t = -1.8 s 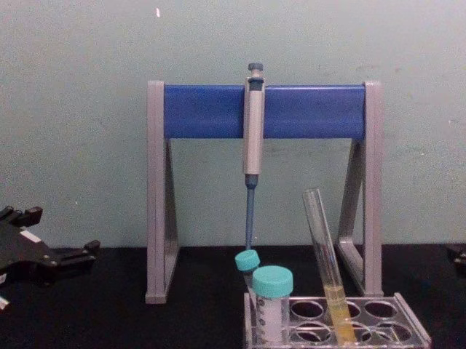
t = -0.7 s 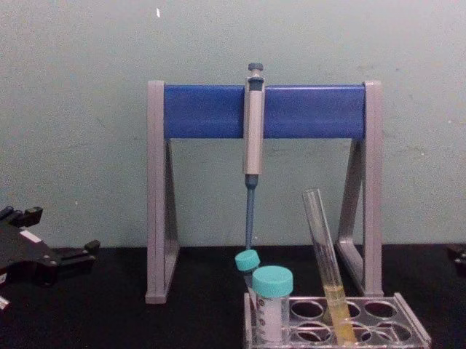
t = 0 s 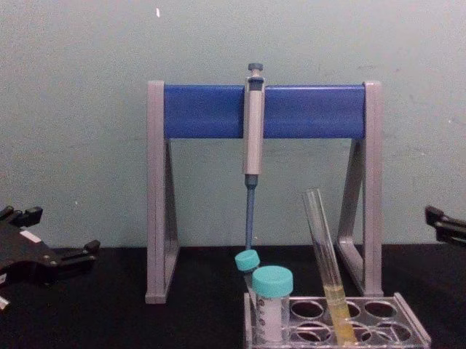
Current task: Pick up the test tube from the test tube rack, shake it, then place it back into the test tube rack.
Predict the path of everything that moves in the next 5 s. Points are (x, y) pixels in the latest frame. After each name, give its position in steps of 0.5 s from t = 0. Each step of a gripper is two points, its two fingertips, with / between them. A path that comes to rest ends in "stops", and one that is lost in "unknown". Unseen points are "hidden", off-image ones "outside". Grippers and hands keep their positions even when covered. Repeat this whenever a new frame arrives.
glass test tube with yellow liquid: (331, 276) (331, 276) (331, 276) (331, 276) (331, 276) (331, 276) (331, 276) (332, 275) (333, 274) (341, 233) (361, 172)
robot's right gripper: (433, 213)/outside (371, 198)/(420, 160) (319, 213)/(369, 179) (301, 236)/(351, 204) (295, 249)/(344, 219) (296, 246)/(345, 218) (299, 243)/(340, 220) (312, 237)/(329, 226) (316, 235)/(327, 229) (323, 209)/(334, 204) (366, 107)/(378, 104)

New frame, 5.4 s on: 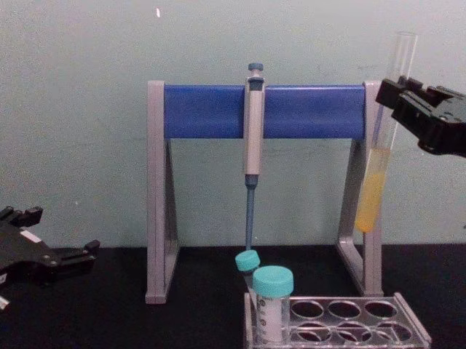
glass test tube with yellow liquid: (385, 132) (385, 132) (374, 156) (414, 171) (403, 156) (388, 154) (420, 174) (422, 163) (372, 153) (399, 173) (433, 159)
robot's right gripper: (386, 90)/(398, 87) (385, 90)/(398, 87) (375, 108)/(385, 105) (425, 139)/(435, 133) (403, 105)/(416, 99) (378, 99)/(387, 97) (430, 129)/(437, 125) (427, 113)/(439, 109) (369, 103)/(379, 100) (399, 120)/(405, 115) (442, 119)/(451, 112)

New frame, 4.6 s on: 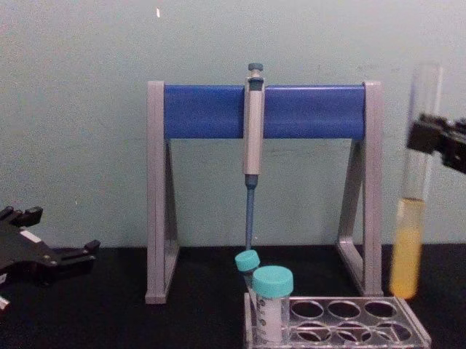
glass test tube with yellow liquid: (415, 181) (438, 153) (422, 158) (405, 163) (391, 174) (378, 189) (367, 208) (358, 229) (349, 250) (344, 262) (343, 268)
robot's right gripper: (415, 133)/(421, 127) (434, 113)/(444, 106) (386, 79)/(396, 75) (391, 101)/(398, 97) (393, 139)/(400, 133) (377, 148)/(385, 142) (361, 169)/(369, 164) (348, 190)/(355, 185) (340, 211)/(348, 205) (334, 226)/(342, 220) (331, 236)/(339, 230)

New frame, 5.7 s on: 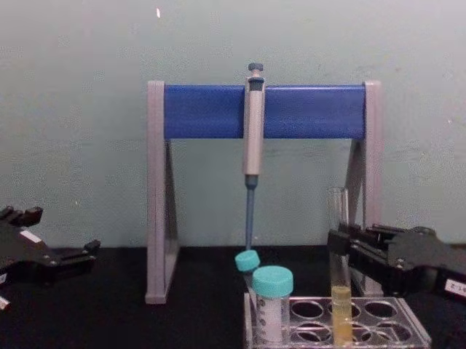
robot's right gripper: (332, 237)/(340, 231) (332, 237)/(340, 231) (322, 244)/(344, 225) (317, 250)/(351, 220) (326, 215)/(364, 186) (407, 162)/(465, 147) (421, 257)/outside stops

